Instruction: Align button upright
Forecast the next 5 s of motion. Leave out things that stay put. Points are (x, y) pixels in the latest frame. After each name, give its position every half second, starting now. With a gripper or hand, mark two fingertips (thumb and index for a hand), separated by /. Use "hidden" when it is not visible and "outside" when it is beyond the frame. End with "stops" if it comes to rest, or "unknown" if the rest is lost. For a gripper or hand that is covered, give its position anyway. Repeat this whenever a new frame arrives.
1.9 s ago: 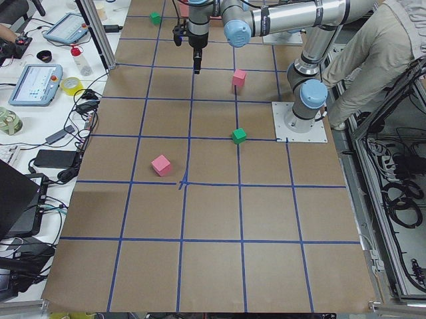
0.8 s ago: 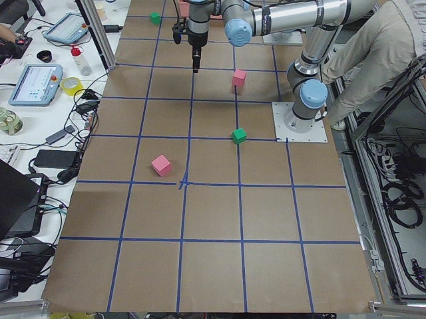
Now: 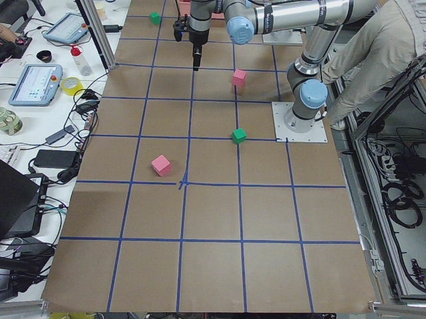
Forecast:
robot's right gripper: outside (203, 3)/outside (204, 6)/outside (205, 8)/(206, 1) (204, 11)/(205, 4) (204, 10)/(205, 7) (202, 4)/(202, 1) outside (187, 15)/(187, 12) (191, 56)/(191, 52) (194, 70)/(194, 67)

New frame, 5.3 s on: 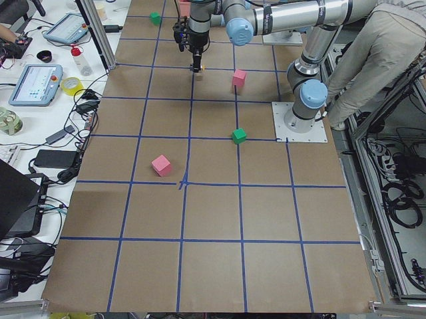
robot's left gripper: (196, 73)/(196, 59) (196, 73)/(196, 59) (196, 73)/(196, 59) (196, 73)/(196, 59) (194, 73)/(195, 59) (195, 75)/(195, 60) (197, 70)/(197, 55) (197, 68)/(198, 53) (199, 67)/(200, 52) stops
robot's right gripper: (196, 72)/(196, 68) (198, 72)/(197, 68) (197, 71)/(196, 64) (196, 38)/(195, 28) (204, 3)/outside outside stops

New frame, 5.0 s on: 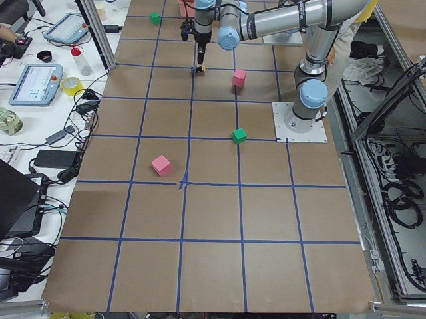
person's hand: (328, 62)/(329, 65) (343, 85)/(346, 89) (356, 117)/(360, 122) (362, 164)/(367, 171) (369, 212)/(375, 221) outside outside outside outside outside outside
robot's left gripper: (201, 65)/(202, 51) (201, 65)/(202, 51) (200, 66)/(202, 52) (200, 65)/(202, 52) (200, 66)/(202, 52) (200, 66)/(202, 52) (200, 61)/(201, 48) (202, 57)/(202, 45) (200, 65)/(200, 54) (198, 73)/(198, 61) (199, 75)/(200, 64)

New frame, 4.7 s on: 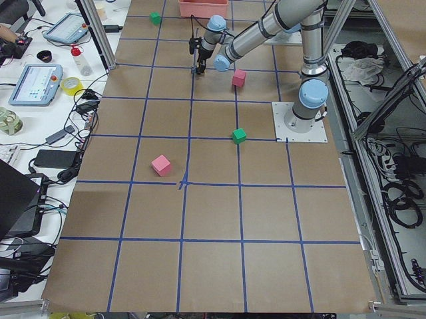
robot's left gripper: (198, 75)/(198, 63) (200, 75)/(200, 65) (204, 71)/(204, 67) (204, 61)/(203, 56) (204, 54)/(200, 50) (208, 53)/(203, 51) (210, 56)/(205, 54) (212, 59)/(206, 58) (214, 64)/(201, 59) (195, 67)/(181, 61) (181, 82)/(170, 70)

